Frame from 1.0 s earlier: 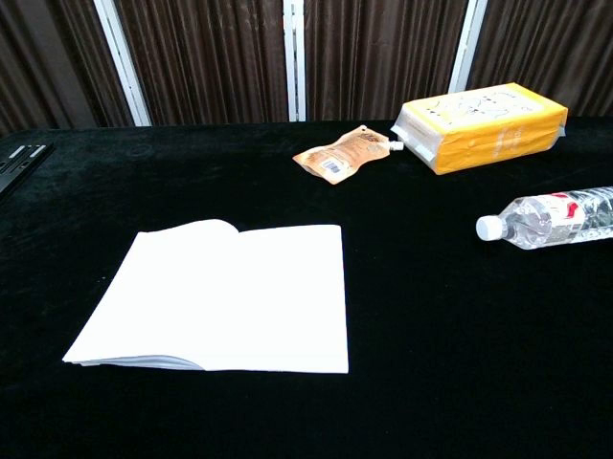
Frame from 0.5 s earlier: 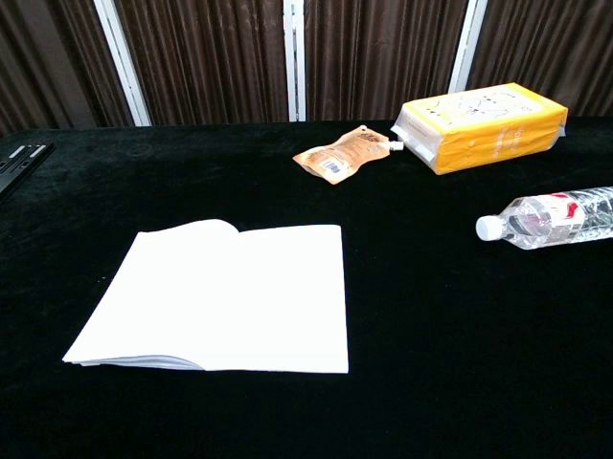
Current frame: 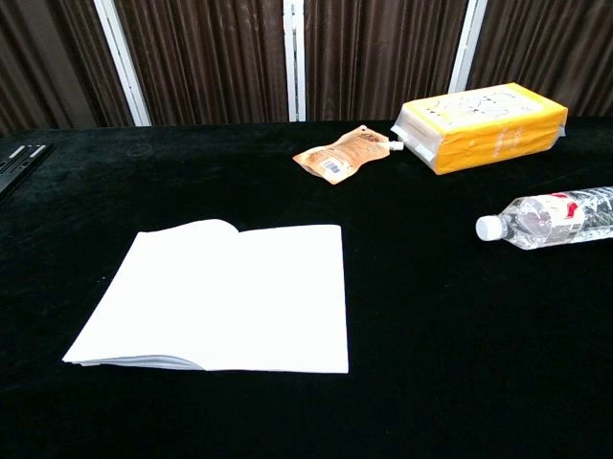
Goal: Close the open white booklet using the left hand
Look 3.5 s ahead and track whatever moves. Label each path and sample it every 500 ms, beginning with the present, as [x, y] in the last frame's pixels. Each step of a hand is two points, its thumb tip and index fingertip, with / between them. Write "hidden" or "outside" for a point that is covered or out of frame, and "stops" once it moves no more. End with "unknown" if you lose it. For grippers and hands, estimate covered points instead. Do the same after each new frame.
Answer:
white booklet: [220, 297] [220, 297] [220, 297] [219, 295] [218, 280] [241, 274] [263, 289] [271, 297]
left robot hand: outside [30, 339]/[69, 219] [85, 363]/[146, 252] [112, 352]/[167, 258] [125, 305]/[174, 215] [169, 253]/[217, 162] [151, 252]/[200, 144] outside

